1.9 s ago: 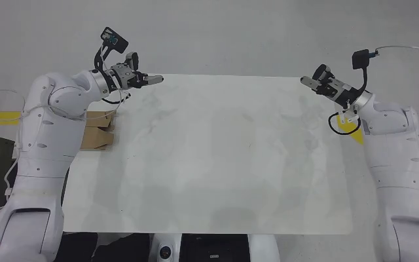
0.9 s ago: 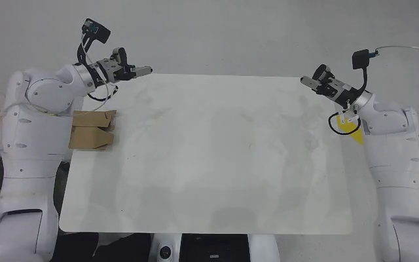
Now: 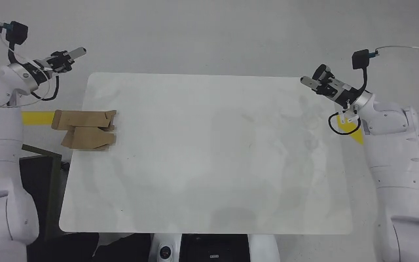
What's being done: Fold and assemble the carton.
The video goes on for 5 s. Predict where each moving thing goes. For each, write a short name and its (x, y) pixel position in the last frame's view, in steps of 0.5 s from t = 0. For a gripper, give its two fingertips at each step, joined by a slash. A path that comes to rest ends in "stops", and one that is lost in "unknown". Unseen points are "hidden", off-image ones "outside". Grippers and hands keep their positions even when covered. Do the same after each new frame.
brown cardboard carton: (86, 129) (86, 129) (86, 129) (87, 126) (90, 117) (92, 109) (97, 86) (123, 57) (161, 45) (194, 61) (211, 79)
robot's left gripper: (66, 60)/(84, 49) (37, 75)/(58, 59) (36, 97)/(61, 83) (42, 113)/(69, 102) (50, 119)/(73, 110) (65, 106)/(65, 106) (59, 66)/(59, 66) (90, 27)/(90, 27) (134, 12)/(134, 12) (176, 31)/(176, 31) (192, 45)/(192, 45)
robot's right gripper: (301, 80)/(313, 69) (301, 80)/(313, 69) (301, 80)/(313, 69) (301, 80)/(313, 69) (301, 80)/(313, 69) (301, 80)/(313, 69) (301, 80)/(313, 69) (301, 80)/(313, 69) (301, 80)/(313, 69) (301, 80)/(313, 69) (280, 97)/(285, 86)

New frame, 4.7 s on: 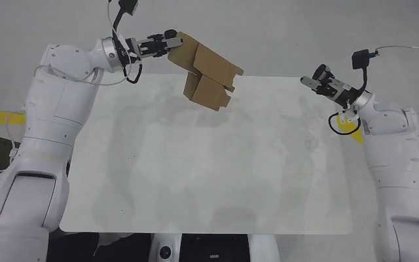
brown cardboard carton: (206, 71) (215, 85) (220, 94) (219, 96) (218, 95) (228, 71) (228, 71) (226, 70) (223, 70) (219, 69) (218, 68)
robot's left gripper: (183, 40)/(183, 40) (197, 53)/(197, 53) (200, 63)/(200, 63) (199, 64)/(199, 64) (197, 61)/(197, 61) (174, 46)/(177, 47) (171, 47)/(174, 48) (171, 47)/(174, 47) (170, 61)/(166, 51) (191, 79)/(189, 62) (203, 91)/(205, 72)
robot's right gripper: (301, 81)/(312, 69) (267, 100)/(268, 90) (250, 112)/(247, 98) (238, 108)/(236, 104) (238, 105)/(237, 104) (247, 85)/(247, 85) (247, 85)/(247, 85) (247, 86)/(246, 86) (245, 79)/(245, 79) (237, 78)/(237, 79) (236, 77)/(236, 77)

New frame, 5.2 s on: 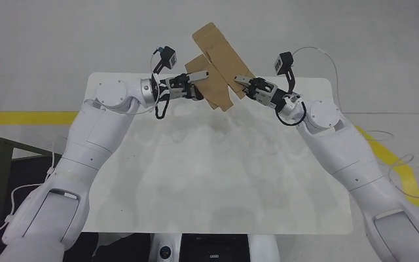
brown cardboard carton: (218, 67) (217, 68) (218, 79) (220, 98) (222, 117) (224, 127) (224, 128) (224, 116) (225, 97) (227, 87) (230, 83)
robot's left gripper: (204, 92)/(207, 73) (211, 86)/(213, 79) (208, 75)/(208, 74) (201, 92)/(201, 92) (209, 122)/(209, 122) (213, 134)/(214, 134) (212, 135)/(212, 135) (206, 115)/(207, 99) (204, 96)/(203, 68) (204, 96)/(201, 67) (209, 97)/(207, 72)
robot's right gripper: (235, 77)/(235, 78) (233, 77)/(233, 77) (249, 65)/(238, 82) (266, 77)/(247, 92) (258, 90)/(241, 105) (249, 98)/(236, 111) (236, 109)/(236, 109) (241, 100)/(241, 100) (241, 80)/(241, 81) (249, 73)/(249, 73) (250, 71)/(250, 71)

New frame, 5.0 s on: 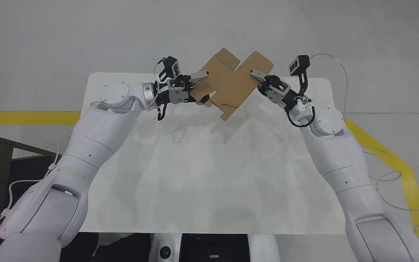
brown cardboard carton: (230, 83) (228, 83) (225, 78) (220, 95) (218, 113) (218, 120) (218, 121) (217, 121) (217, 120) (218, 113) (217, 111)
robot's left gripper: (209, 97)/(207, 72) (212, 86)/(212, 86) (207, 81)/(207, 81) (199, 97)/(199, 96) (199, 114)/(199, 114) (200, 118)/(200, 118) (199, 117)/(199, 117) (199, 118)/(199, 118) (200, 117)/(200, 117) (194, 116)/(195, 98) (192, 111)/(189, 87)
robot's right gripper: (250, 71)/(250, 71) (249, 71)/(249, 71) (265, 68)/(252, 81) (273, 85)/(252, 99) (263, 95)/(245, 113) (255, 103)/(239, 122) (249, 107)/(235, 125) (242, 112)/(233, 125) (234, 121)/(234, 121) (236, 114)/(236, 114) (237, 112)/(237, 112)

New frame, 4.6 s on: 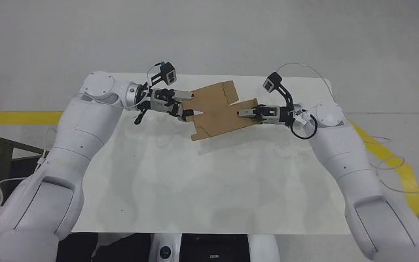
brown cardboard carton: (218, 111) (217, 111) (215, 111) (214, 110) (214, 110) (214, 109) (214, 108) (215, 108) (214, 112) (213, 117) (211, 122)
robot's left gripper: (193, 115)/(192, 94) (192, 110)/(189, 86) (193, 106)/(190, 81) (193, 104)/(191, 78) (196, 102)/(197, 90) (194, 103)/(197, 95) (194, 102)/(196, 97) (197, 100)/(197, 99) (196, 95)/(196, 95) (200, 105)/(200, 105) (202, 112)/(202, 112)
robot's right gripper: (237, 113)/(237, 113) (236, 112)/(236, 112) (233, 114)/(233, 114) (232, 113)/(232, 114) (232, 113)/(232, 113) (232, 113)/(232, 113) (232, 113)/(232, 113) (233, 112)/(233, 112) (253, 93)/(249, 102) (252, 97)/(235, 108) (246, 101)/(227, 114)

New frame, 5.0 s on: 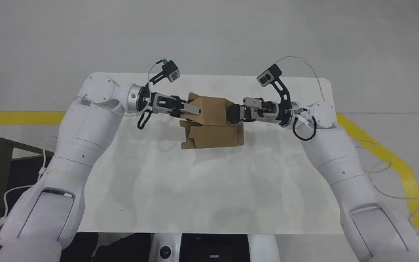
robot's left gripper: (202, 112)/(202, 112) (201, 109)/(201, 109) (201, 110)/(201, 110) (201, 111)/(201, 111) (202, 113)/(202, 113) (203, 116)/(203, 115) (202, 117)/(202, 114) (199, 118)/(192, 100) (203, 119)/(195, 98) (205, 120)/(201, 106) (199, 110)/(192, 92)
robot's right gripper: (246, 101)/(227, 114) (238, 104)/(222, 116) (234, 105)/(220, 116) (236, 101)/(220, 112) (224, 107)/(215, 114) (215, 111)/(212, 114) (214, 115)/(213, 115) (215, 112)/(215, 112) (208, 115)/(208, 115) (206, 115)/(206, 115) (211, 111)/(211, 111)

